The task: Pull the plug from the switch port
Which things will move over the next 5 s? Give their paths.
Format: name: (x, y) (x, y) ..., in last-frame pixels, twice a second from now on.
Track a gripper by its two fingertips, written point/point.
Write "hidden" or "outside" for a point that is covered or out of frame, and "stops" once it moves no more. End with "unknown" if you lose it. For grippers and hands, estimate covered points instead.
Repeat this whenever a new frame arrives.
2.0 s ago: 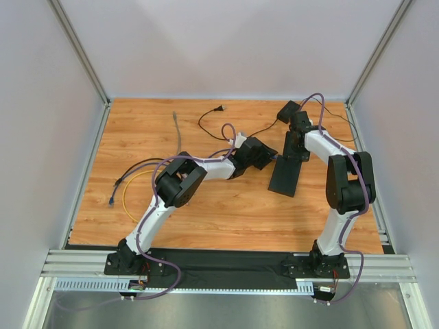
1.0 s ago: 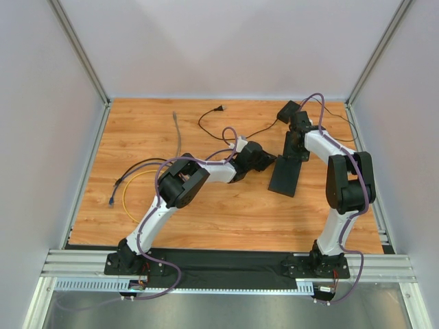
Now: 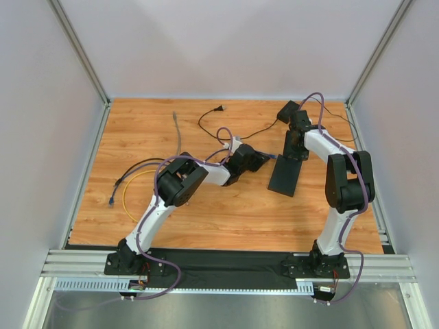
blue ethernet cable: (190, 163) (190, 163) (190, 163) (190, 163) (190, 162) (188, 162) (183, 160) (175, 152) (148, 146) (154, 176) (155, 162)
robot's left gripper: (268, 157)/(268, 157) (268, 158)/(273, 151) (272, 159)/(277, 152) (273, 159)/(276, 154) (276, 157)/(276, 156) (269, 156)/(270, 155) (263, 153)/(264, 153) (258, 132)/(259, 132) (201, 144)/(202, 144) (186, 177)/(186, 177) (190, 179)/(197, 178)

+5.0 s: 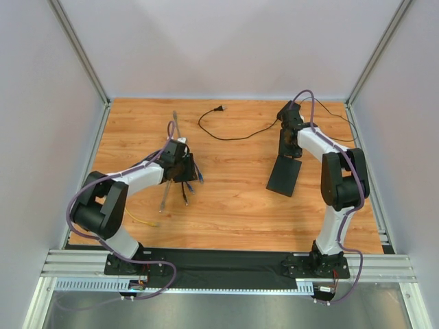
black network switch: (284, 175) (284, 175) (284, 175) (284, 175) (282, 175) (276, 172) (276, 172) (276, 172) (275, 170) (270, 168) (270, 168)
robot's left gripper: (189, 179)/(197, 178) (184, 175)/(195, 172) (207, 189)/(214, 189) (254, 157)/(254, 157) (265, 178)/(265, 178) (274, 192)/(274, 192) (261, 146)/(261, 146) (259, 156)/(259, 156) (257, 160)/(257, 160) (242, 174)/(242, 174) (215, 182)/(218, 182)
robot's right gripper: (284, 157)/(292, 157) (282, 163)/(294, 164) (292, 182)/(303, 184) (311, 178)/(312, 178) (301, 167)/(301, 167) (286, 148)/(286, 148) (304, 184)/(305, 184) (299, 191)/(300, 191) (293, 182)/(293, 182) (292, 171)/(293, 171) (283, 189)/(292, 192)

